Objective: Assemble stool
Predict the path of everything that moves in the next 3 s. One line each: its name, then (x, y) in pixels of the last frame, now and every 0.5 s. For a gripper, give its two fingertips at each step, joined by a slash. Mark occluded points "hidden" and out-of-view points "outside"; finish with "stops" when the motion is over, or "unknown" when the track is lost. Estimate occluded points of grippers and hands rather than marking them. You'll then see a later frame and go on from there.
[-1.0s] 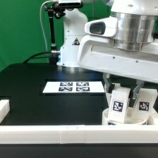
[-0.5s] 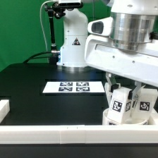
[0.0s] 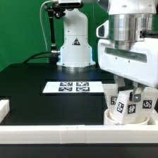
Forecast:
white stool leg: (126, 107) (128, 107) (129, 107) (133, 107) (139, 107) (142, 107) (144, 107)
white stool leg: (146, 103) (146, 102) (145, 102) (142, 100) (137, 99) (132, 99) (130, 98)
white stool leg: (114, 100) (114, 100) (113, 100) (112, 101) (112, 102) (114, 104) (114, 105)
gripper: (124, 95)/(133, 100) (128, 95)/(135, 100) (132, 95)/(134, 100) (139, 95)/(135, 100) (144, 95)/(140, 100) (150, 95)/(143, 99) (151, 93)/(143, 100)

